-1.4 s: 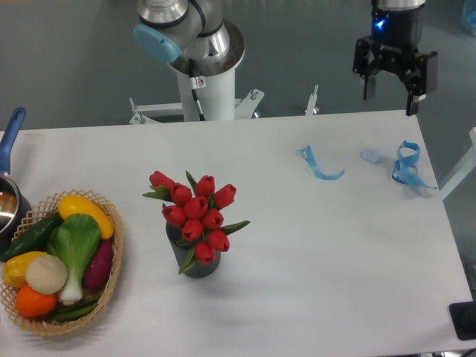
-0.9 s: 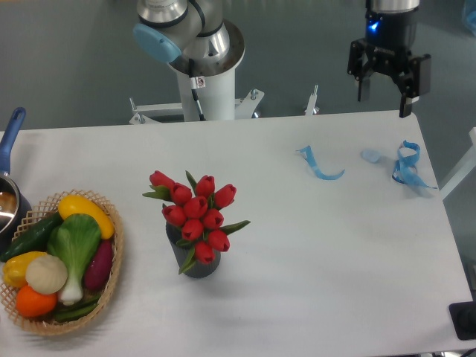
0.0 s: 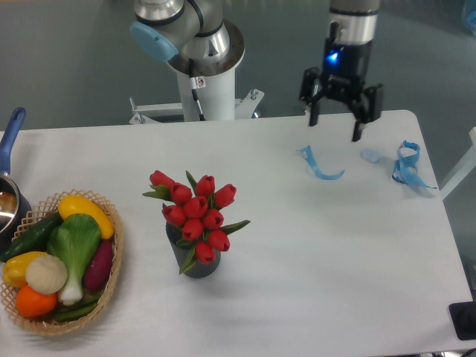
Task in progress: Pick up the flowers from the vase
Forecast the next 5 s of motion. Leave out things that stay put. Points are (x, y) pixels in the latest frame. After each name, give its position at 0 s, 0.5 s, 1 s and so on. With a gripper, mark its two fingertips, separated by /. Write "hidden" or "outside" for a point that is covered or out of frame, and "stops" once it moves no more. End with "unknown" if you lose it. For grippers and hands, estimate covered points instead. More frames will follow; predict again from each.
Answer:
red tulip bouquet: (196, 216) (196, 216) (196, 216) (195, 217) (194, 218) (185, 216) (178, 213) (177, 211) (175, 196) (194, 170) (228, 149)
gripper: (354, 139)/(314, 125) (299, 172)/(259, 153) (246, 198)/(210, 170) (215, 219)/(184, 188) (206, 231)/(177, 198) (199, 233)/(174, 204) (192, 229)/(177, 211) (190, 222)/(177, 208) (185, 212)/(172, 200) (194, 189)/(179, 177) (231, 170)/(212, 158)

